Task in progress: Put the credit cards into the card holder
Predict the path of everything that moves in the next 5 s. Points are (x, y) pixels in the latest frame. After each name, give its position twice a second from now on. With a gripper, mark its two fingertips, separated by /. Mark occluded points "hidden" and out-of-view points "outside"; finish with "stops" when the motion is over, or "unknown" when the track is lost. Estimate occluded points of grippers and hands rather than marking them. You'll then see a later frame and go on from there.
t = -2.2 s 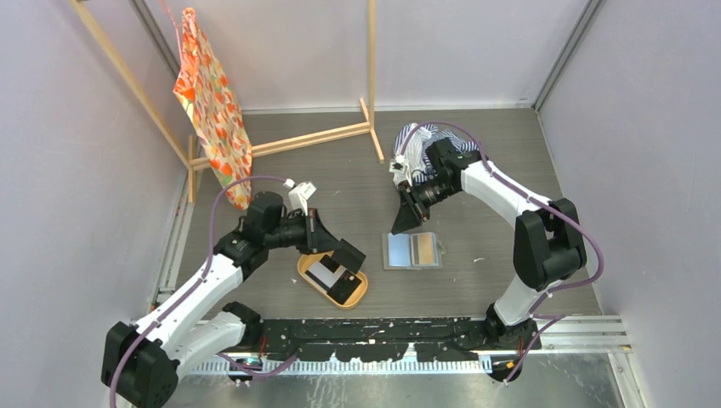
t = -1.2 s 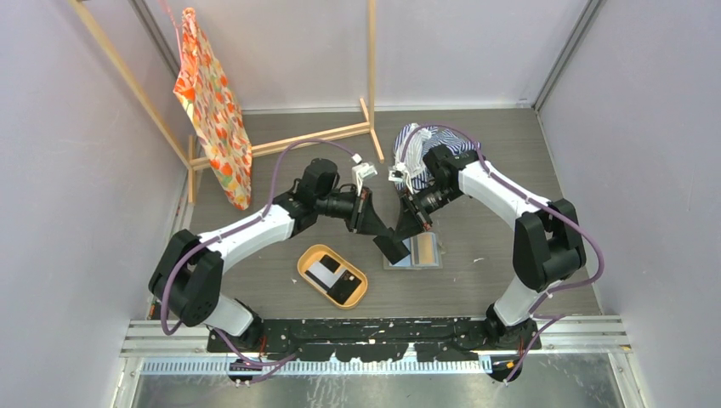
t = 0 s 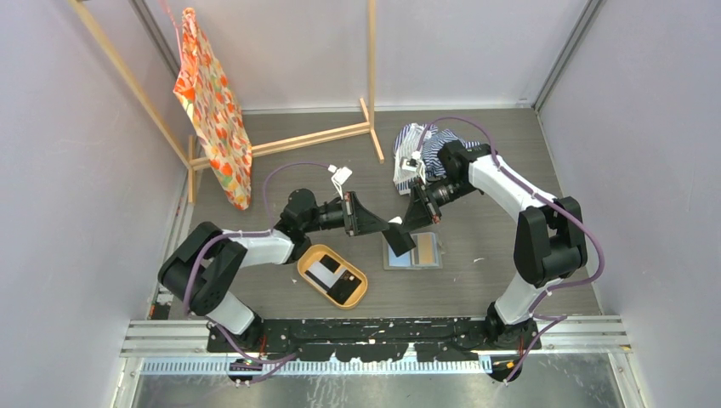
robot's right gripper: (399, 231)/(399, 231) (408, 231)/(408, 226) (427, 237)/(428, 236) (431, 246)/(432, 246) stops

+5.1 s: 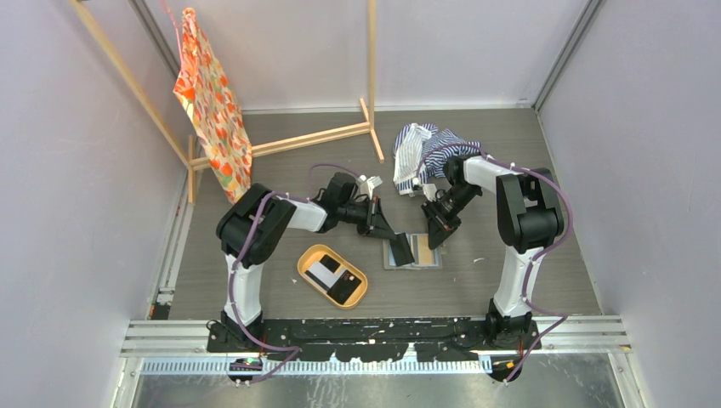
robot's left gripper: (396, 238)/(396, 238) (397, 235)/(398, 235) (392, 232)/(392, 232) (392, 233)/(392, 233) (395, 238)/(395, 238) (401, 239)/(401, 239) (400, 240)/(401, 240) (402, 241)/(402, 240) (404, 240)/(405, 240) (407, 237)/(410, 236) (403, 215)/(414, 213)

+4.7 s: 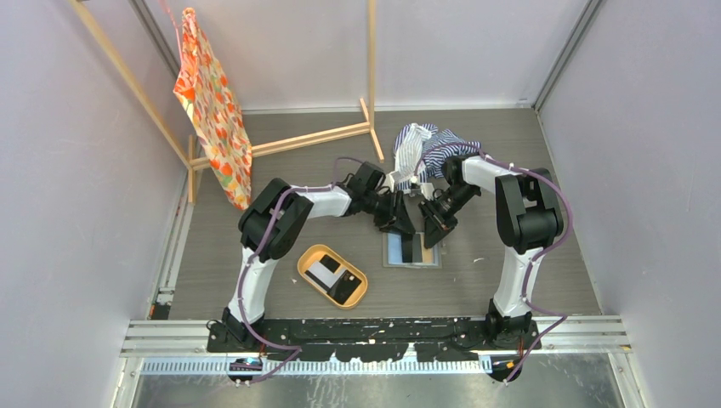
black credit card: (411, 248) (411, 248) (411, 248) (414, 248) (421, 249) (427, 250) stops
robot's left gripper: (406, 233)/(414, 231) (400, 208)/(409, 206) (398, 241)/(400, 241) (402, 245)/(403, 244) (416, 244)/(418, 243) (409, 240)/(413, 240) (411, 244)/(412, 244) (419, 247)/(420, 247) (419, 249)/(423, 248) (392, 225)/(406, 225) (375, 245)/(400, 240)
robot's right gripper: (426, 247)/(428, 246) (425, 244)/(427, 244) (426, 244)/(427, 243) (428, 244)/(429, 243) (428, 244)/(429, 243) (437, 246)/(438, 244) (446, 258)/(446, 256) (445, 260)/(446, 258) (449, 259)/(449, 258) (442, 250)/(443, 248) (437, 251)/(437, 250)

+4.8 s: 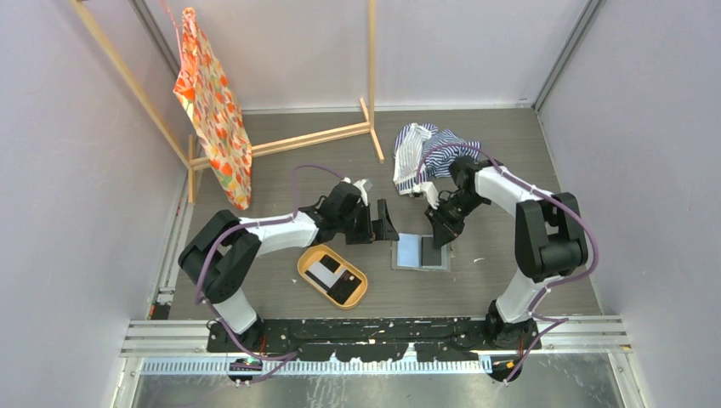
grey folding card holder: (421, 252) (421, 252) (426, 252) (440, 251) (452, 247) stops
robot's left gripper: (373, 242)/(398, 238) (385, 249)/(409, 243) (402, 252)/(414, 247) (436, 250)/(448, 248) (440, 250)/(454, 249) (431, 241)/(448, 242) (429, 239)/(447, 241) (429, 239)/(448, 241) (428, 238)/(447, 241) (426, 236)/(448, 241) (424, 220)/(451, 230)
robot's right gripper: (436, 247)/(436, 245) (439, 251)/(440, 250) (439, 251)/(440, 250) (458, 234)/(460, 233) (469, 219)/(474, 216) (465, 228)/(475, 223) (465, 235)/(475, 232) (469, 237)/(475, 235) (470, 236)/(475, 234) (472, 234)/(472, 234) (471, 229)/(471, 229)

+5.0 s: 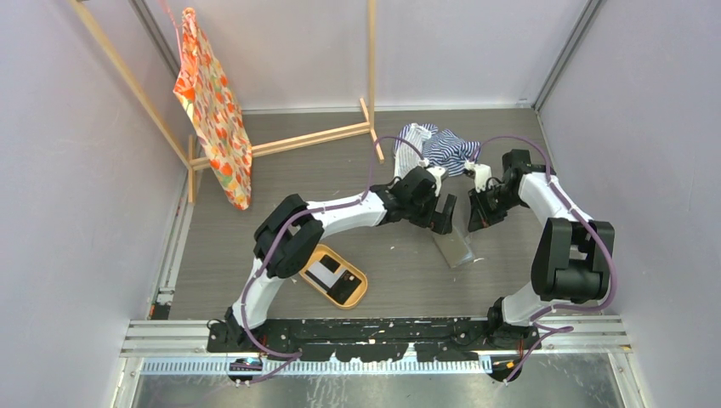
robot's left gripper: (423, 219)/(451, 229) (430, 226)/(449, 233) (434, 228)/(451, 235) (434, 228)/(450, 232) (411, 235)/(435, 238) (427, 239)/(446, 236) (435, 243)/(447, 242) (439, 243)/(451, 242) stops
robot's right gripper: (470, 229)/(470, 229) (466, 228)/(466, 228) (464, 234)/(464, 234) (459, 237)/(459, 237) (460, 239)/(460, 239) (460, 239)/(460, 239) (457, 240)/(457, 240) (457, 238)/(457, 238) (457, 242)/(457, 242) stops

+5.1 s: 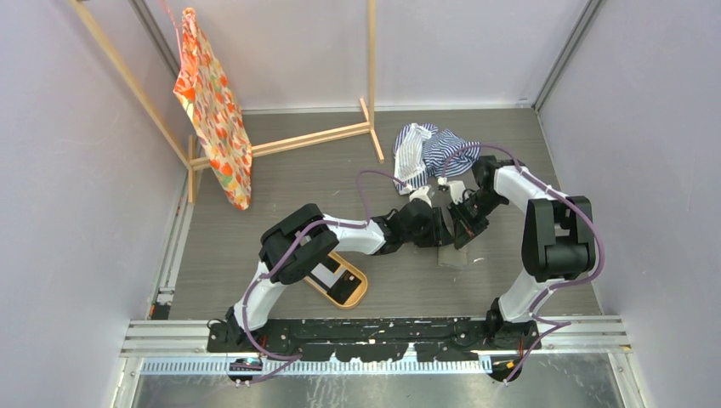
robot's left gripper: (441, 243)/(452, 242) (442, 243)/(452, 242) (442, 243)/(452, 242) (442, 243)/(452, 242) (442, 243)/(452, 242) (442, 243)/(452, 242) (434, 248)/(445, 247) (427, 251)/(437, 251) (447, 258)/(473, 270) (432, 241)/(462, 253) (437, 240)/(467, 250)

